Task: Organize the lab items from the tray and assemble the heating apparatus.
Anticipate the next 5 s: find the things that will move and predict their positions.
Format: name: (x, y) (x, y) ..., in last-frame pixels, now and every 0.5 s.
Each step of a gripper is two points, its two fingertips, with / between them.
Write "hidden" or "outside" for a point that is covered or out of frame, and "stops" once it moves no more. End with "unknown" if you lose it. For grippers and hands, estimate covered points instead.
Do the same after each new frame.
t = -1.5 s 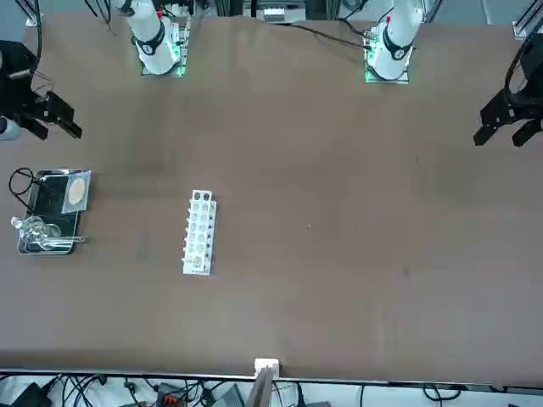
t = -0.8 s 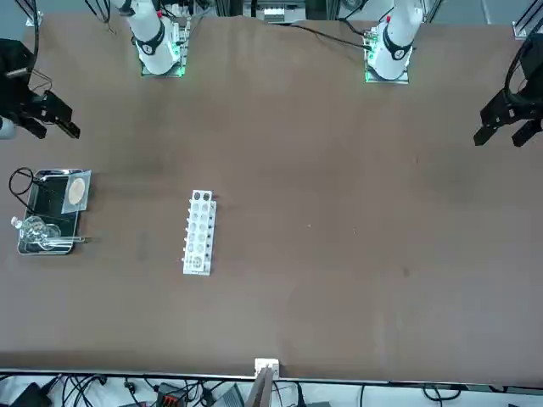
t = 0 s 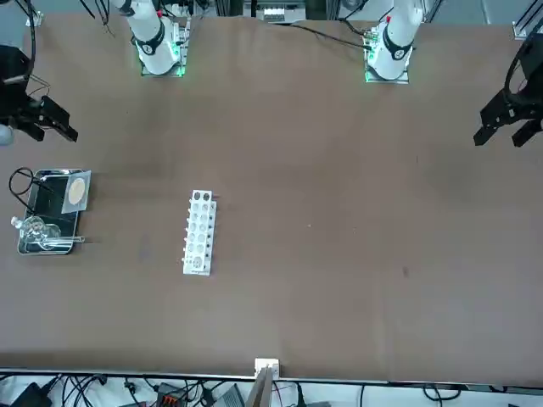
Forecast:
left gripper: (75, 139)/(41, 139) (71, 154)/(38, 157) (68, 168)/(36, 174) (64, 183)/(34, 192) (63, 191)/(35, 203) (61, 200)/(37, 214) (60, 210)/(41, 229) (64, 222)/(52, 252) (72, 225)/(64, 254) (77, 226)/(70, 252) (81, 226)/(74, 250)

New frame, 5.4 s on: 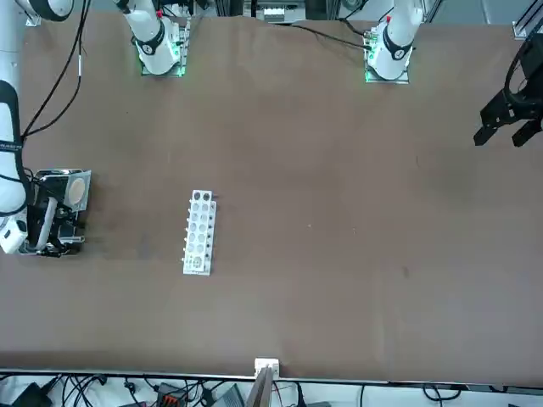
left gripper: (84, 226)/(77, 249) (85, 227)/(79, 249) (86, 229)/(80, 249) (86, 230)/(81, 249) (87, 232)/(82, 248) (87, 233)/(83, 248) stops

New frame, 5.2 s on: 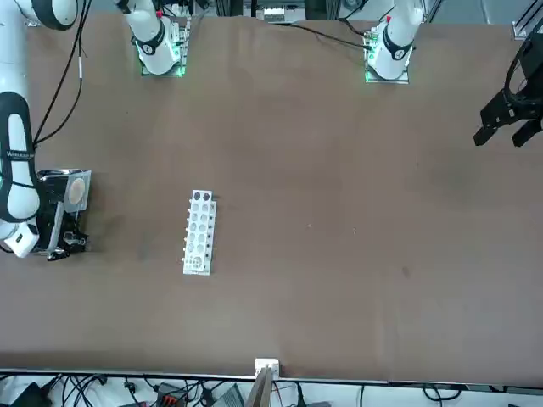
clear glass test tube: (73, 239) (71, 240) (67, 242) (60, 244) (66, 249) (77, 256) (93, 266) (114, 271) (134, 268) (153, 263) (167, 260)
left gripper: (88, 237)/(85, 249) (85, 238)/(82, 251) (82, 240)/(78, 253) (76, 242)/(72, 255) (84, 246)/(80, 260) (98, 253)/(93, 268) (114, 263)/(109, 279) (130, 268)/(124, 284) (140, 259)/(135, 277) (155, 254)/(151, 272) (168, 250)/(165, 268)

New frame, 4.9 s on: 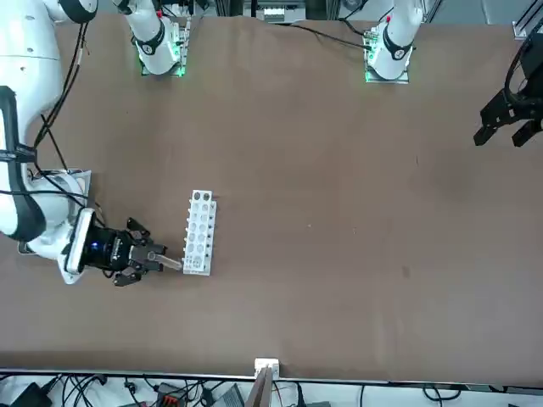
clear glass test tube: (165, 260) (173, 260) (178, 259) (183, 258) (185, 258) (184, 257) (185, 256) (185, 255) stops
left gripper: (166, 250)/(163, 268) (175, 248)/(171, 266) (180, 248)/(176, 265) (186, 248)/(182, 264) (188, 247)/(184, 263) (187, 246)/(183, 261) (187, 244)/(184, 259) (188, 243)/(184, 258) stops

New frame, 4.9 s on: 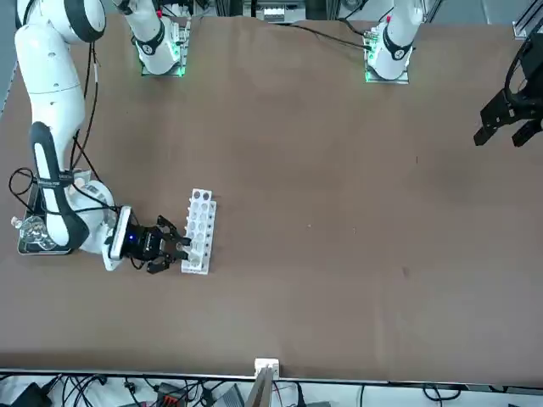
left gripper: (191, 242)/(187, 256) (191, 237)/(186, 260) (188, 231)/(182, 265) (150, 230)/(144, 267) (121, 230)/(112, 266) (102, 229)/(88, 262) (83, 229)/(63, 258) (59, 224)/(42, 245) (41, 218)/(20, 233) (28, 215)/(4, 229) (24, 217)/(1, 229)

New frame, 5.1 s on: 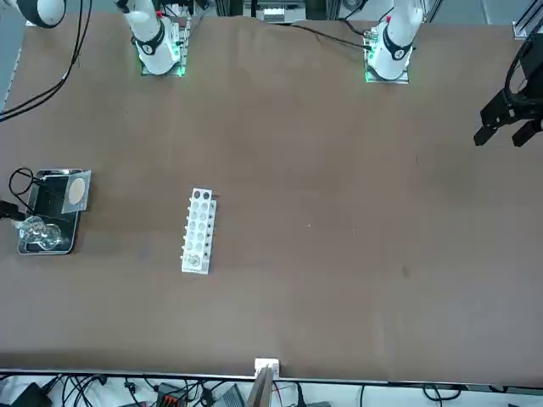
round glass flask: (31, 228) (31, 228) (31, 228) (31, 228) (31, 228) (31, 229) (28, 232) (30, 237) (56, 229) (81, 221) (115, 207)
left gripper: (25, 217)/(2, 228) (31, 219)/(8, 227) (35, 221)/(14, 228) (37, 223)/(19, 228) (37, 223)/(21, 228) (35, 224)/(22, 229) (30, 228)/(18, 233) (30, 233)/(19, 238) (56, 224)/(45, 228) (82, 215)/(71, 218) (118, 201)/(108, 202)

